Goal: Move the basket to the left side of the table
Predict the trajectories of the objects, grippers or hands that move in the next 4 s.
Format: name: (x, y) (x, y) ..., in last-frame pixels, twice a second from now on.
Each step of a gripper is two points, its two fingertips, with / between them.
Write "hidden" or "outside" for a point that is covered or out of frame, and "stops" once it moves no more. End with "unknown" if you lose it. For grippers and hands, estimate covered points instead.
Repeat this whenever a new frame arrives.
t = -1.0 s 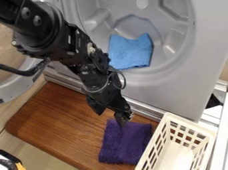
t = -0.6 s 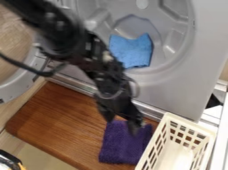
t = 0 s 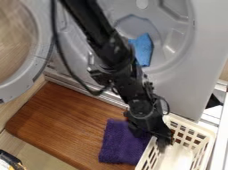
white plastic basket: (176, 154) (174, 153) (175, 152) (143, 139) (111, 127) (79, 114) (73, 114) (73, 117) (70, 118)
black robot gripper: (137, 137)/(161, 152) (149, 147)/(156, 151) (154, 148)/(157, 150) (124, 135)/(127, 137) (93, 122)/(96, 124) (63, 109)/(66, 111) (55, 108)/(64, 112) (50, 108)/(71, 115) (50, 104)/(72, 111)

